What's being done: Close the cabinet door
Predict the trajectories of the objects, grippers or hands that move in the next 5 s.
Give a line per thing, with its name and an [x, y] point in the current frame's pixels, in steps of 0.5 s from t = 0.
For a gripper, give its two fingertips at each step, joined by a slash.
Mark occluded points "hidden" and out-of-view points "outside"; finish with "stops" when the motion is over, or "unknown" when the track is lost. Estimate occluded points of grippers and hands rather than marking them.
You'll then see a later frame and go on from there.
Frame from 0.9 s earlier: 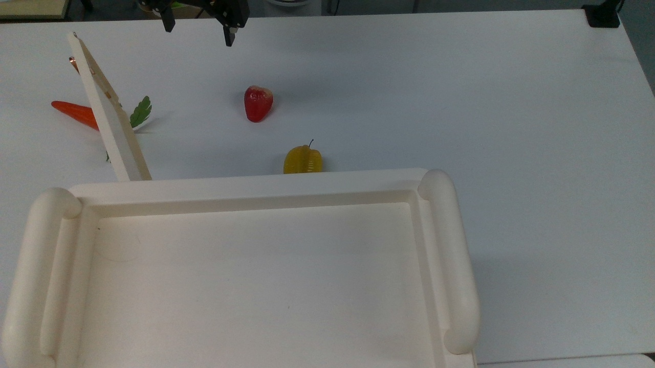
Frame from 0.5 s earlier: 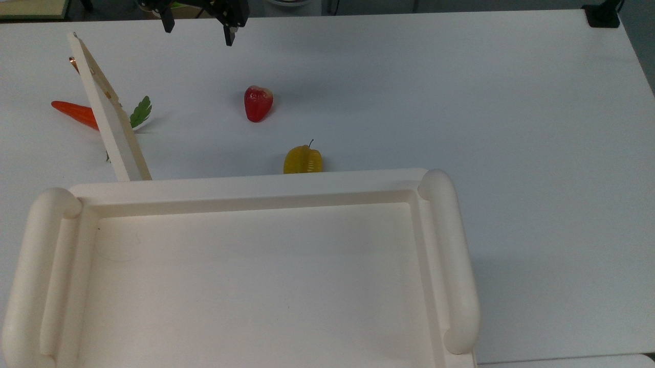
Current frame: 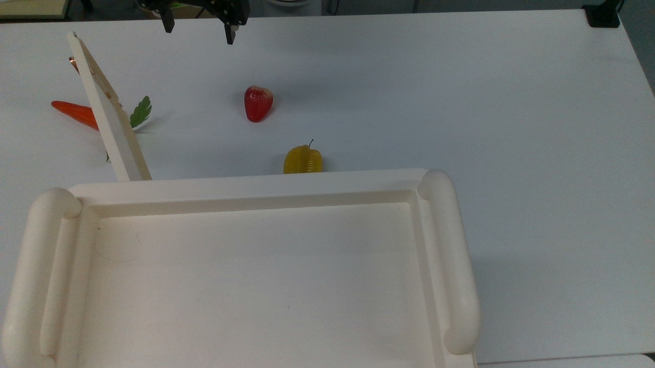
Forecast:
cream cabinet door: [118, 137] [118, 137] [118, 137] [118, 137] [118, 137] [118, 137] [141, 134] [183, 132] [213, 143] [249, 165] [270, 187]
gripper: [176, 31]/[232, 41] [177, 33]/[230, 40] [197, 40]/[206, 41] [155, 27]/[156, 27] [58, 25]/[58, 25] [18, 76]/[19, 76] [73, 97]/[74, 97] [140, 95]/[141, 95] [214, 114]/[215, 113] [276, 157]/[277, 156] [316, 188]/[316, 188]

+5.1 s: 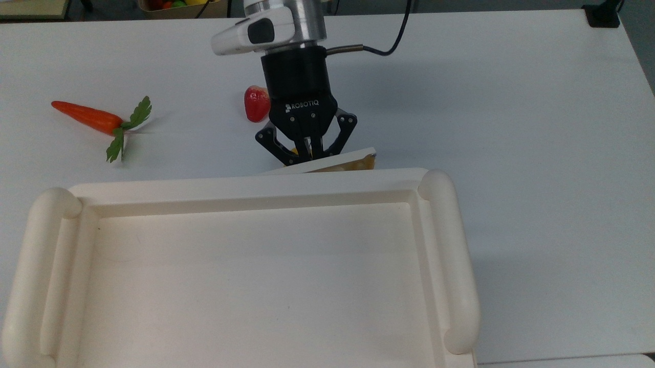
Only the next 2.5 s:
gripper: [320, 196]/[320, 196] [327, 223]/[327, 223] [328, 230]/[329, 230] [313, 213]/[314, 213] [261, 114]/[264, 114] [205, 61]/[236, 63]

